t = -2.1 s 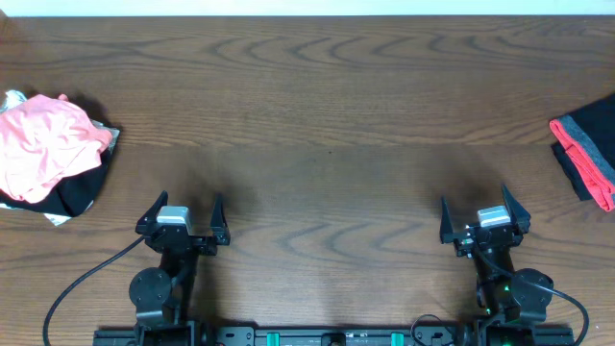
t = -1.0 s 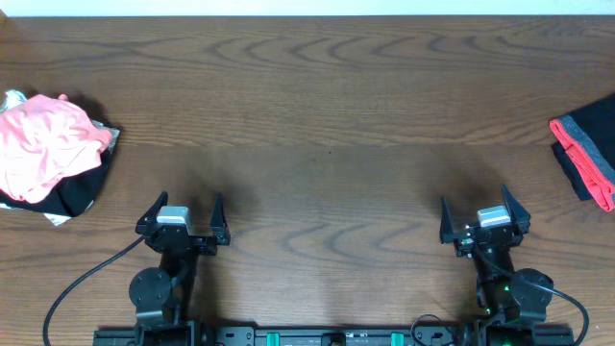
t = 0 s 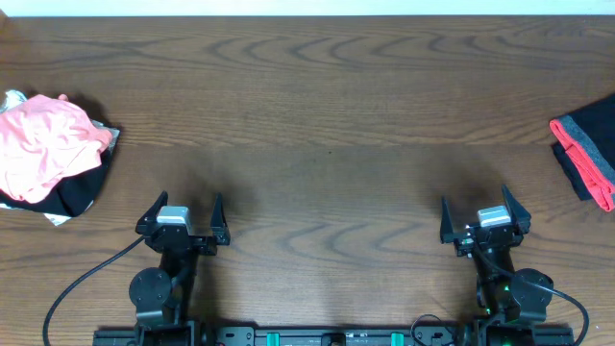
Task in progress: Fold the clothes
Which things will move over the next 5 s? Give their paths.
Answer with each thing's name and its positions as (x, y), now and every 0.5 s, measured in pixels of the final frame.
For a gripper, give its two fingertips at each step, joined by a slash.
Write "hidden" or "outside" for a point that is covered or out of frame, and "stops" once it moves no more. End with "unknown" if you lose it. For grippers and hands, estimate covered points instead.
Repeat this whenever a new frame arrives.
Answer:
black leggings with red waistband: (592, 150) (592, 150) (592, 150) (592, 150) (592, 150) (592, 150) (592, 150) (592, 150) (592, 150) (592, 152) (588, 88)
robot's left gripper: (170, 192)/(220, 195) (170, 192)/(220, 194) (173, 195)/(221, 193) (173, 199)/(221, 191) (183, 200)/(229, 193) (183, 199)/(229, 192) (183, 198)/(229, 192) (183, 196)/(229, 190) stops
robot's right gripper: (443, 198)/(498, 186) (451, 195)/(507, 188) (458, 189)/(514, 184) (456, 183)/(509, 179) (469, 167)/(522, 173) (554, 106)/(604, 116) (541, 123)/(588, 128) (534, 125)/(580, 128) (553, 125)/(594, 130) (574, 134)/(574, 134) outside

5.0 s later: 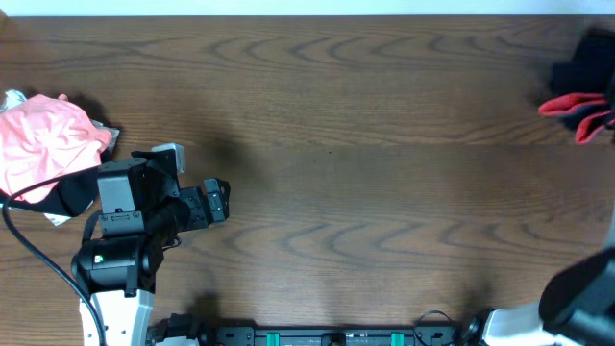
black leggings with red waistband: (588, 88) (589, 183) (586, 188) (586, 187) (586, 186) (586, 185) (590, 178) (594, 172) (599, 165) (532, 132) (505, 119)
robot's right gripper: outside outside outside (590, 169)/outside (599, 166)/outside (602, 161)/outside outside outside outside (493, 65)/(536, 63) (510, 86)/(552, 79)

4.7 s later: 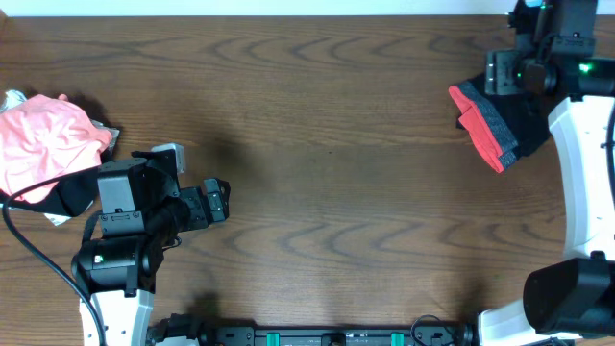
black leggings with red waistband: (505, 119) (505, 119) (512, 118) (511, 116) (541, 131) (552, 123) (450, 113) (389, 114) stops
robot's left gripper: (182, 192)/(228, 186) (182, 192)/(228, 186) (182, 192)/(228, 186) (182, 192)/(228, 186) (182, 192)/(228, 186) (182, 192)/(228, 186) (182, 192)/(228, 186) (200, 176)/(243, 172) (304, 159)/(340, 158) (321, 157)/(355, 153) (331, 161)/(365, 157)
robot's right gripper: (492, 69)/(537, 65) (485, 122)/(520, 113) (482, 136)/(511, 128) (503, 128)/(503, 128) outside outside (362, 109)/(370, 105) (395, 109)/(410, 103) (468, 114)/(490, 114) stops

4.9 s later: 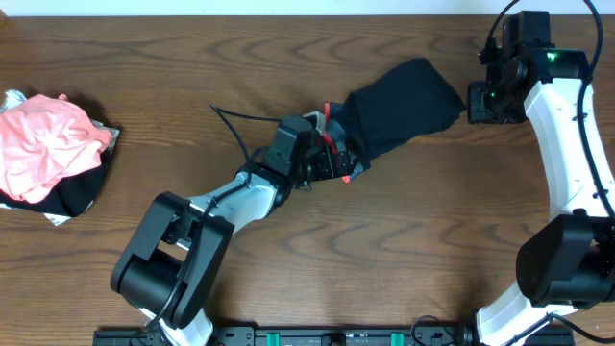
black leggings with red waistband: (390, 114) (391, 112) (392, 109) (374, 114) (330, 130) (308, 127) (300, 116) (288, 103) (282, 96) (279, 96) (315, 98)
robot's left gripper: (328, 159)/(362, 155) (331, 156)/(365, 151) (357, 140)/(358, 140) (346, 132)/(347, 132) (317, 86)/(318, 86) (308, 57)/(309, 57) (302, 35)/(304, 35) outside outside outside outside
robot's right gripper: (469, 113)/(491, 113) (469, 114)/(491, 114) (469, 114)/(490, 114) (469, 114)/(490, 114) (453, 115)/(473, 114) (389, 155)/(406, 148) (341, 166)/(358, 155) (341, 152)/(362, 144) (334, 146)/(355, 138) (328, 144)/(328, 144) (452, 94)/(452, 94)

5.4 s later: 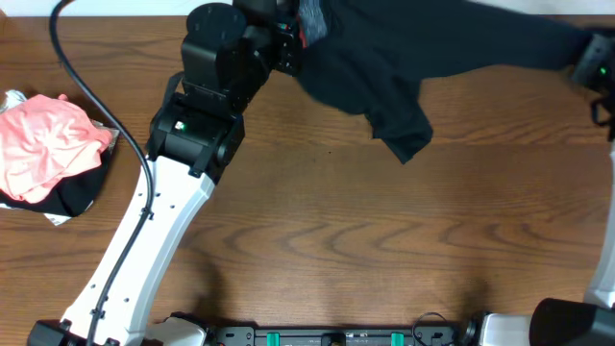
black leggings with red waistband: (406, 58) (396, 75) (405, 87) (380, 158) (370, 163) (370, 163) (371, 163) (376, 160) (410, 164) (434, 167) (434, 167)
robot's left gripper: outside/(293, 0) (292, 14)/(293, 14) (296, 49)/(297, 49) (267, 147)/(270, 147) (254, 149)/(280, 152) (254, 149)/(280, 152) (254, 149)/(280, 152) (254, 149)/(280, 152) (250, 148)/(285, 153) (253, 120)/(299, 126) (288, 147)/(327, 150)
robot's right gripper: (604, 61)/(604, 61) (582, 90)/(582, 90) (566, 107)/(569, 107) (507, 192)/(518, 196) (437, 133)/(449, 133) (395, 137)/(405, 135) (394, 134)/(405, 133) (419, 137)/(429, 138) (529, 156)/(539, 163) (534, 121)/(547, 130) (491, 112)/(508, 115)

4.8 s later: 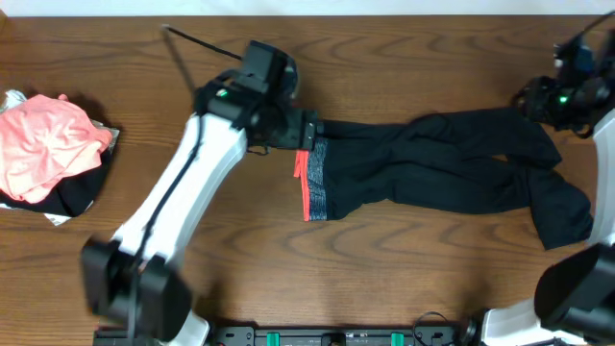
black leggings with red waistband: (434, 167) (434, 167) (434, 167) (436, 162) (433, 148) (399, 173) stops
robot's left gripper: (274, 132)/(316, 136) (302, 137)/(339, 137) (320, 143)/(330, 142) (339, 126)/(340, 126) (318, 95)/(319, 95) (277, 170)/(301, 172) (270, 119)/(297, 124) (262, 121)/(286, 122) (274, 123)/(297, 125) (285, 120)/(292, 120) (279, 130)/(286, 130)
robot's right gripper: (510, 101)/(528, 106) (488, 117)/(505, 121) (488, 117)/(505, 121) (488, 117)/(505, 121) (489, 118)/(506, 122) (489, 120)/(507, 123) (493, 122)/(513, 126) (498, 133)/(525, 140) (499, 135)/(526, 142) (499, 126)/(527, 133) (473, 134)/(487, 139)

